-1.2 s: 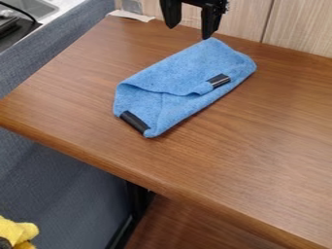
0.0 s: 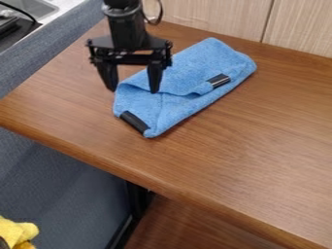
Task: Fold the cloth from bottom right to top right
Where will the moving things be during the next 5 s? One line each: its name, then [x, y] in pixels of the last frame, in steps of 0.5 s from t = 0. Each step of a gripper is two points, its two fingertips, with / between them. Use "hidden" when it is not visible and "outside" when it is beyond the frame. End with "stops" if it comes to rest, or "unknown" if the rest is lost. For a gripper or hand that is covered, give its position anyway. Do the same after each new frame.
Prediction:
blue cloth: [183, 87] [183, 87] [183, 87] [183, 87] [182, 89] [180, 89] [193, 75] [202, 70] [205, 75] [205, 78] [204, 78]
black robot gripper: [113, 91]/[154, 93] [105, 106]/[146, 108] [103, 117]/[144, 120] [113, 120]/[148, 124] [125, 119]/[141, 120] [132, 105]/[139, 106] [166, 53]/[173, 54] [212, 40]/[218, 40] [221, 57]/[227, 58] [218, 67]/[228, 67] [208, 71]/[232, 69]

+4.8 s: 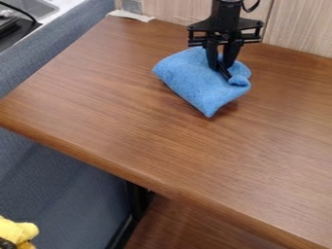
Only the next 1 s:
black robot gripper: [214, 70]/[227, 68] [203, 68]/[239, 66] [205, 52]/[245, 48]

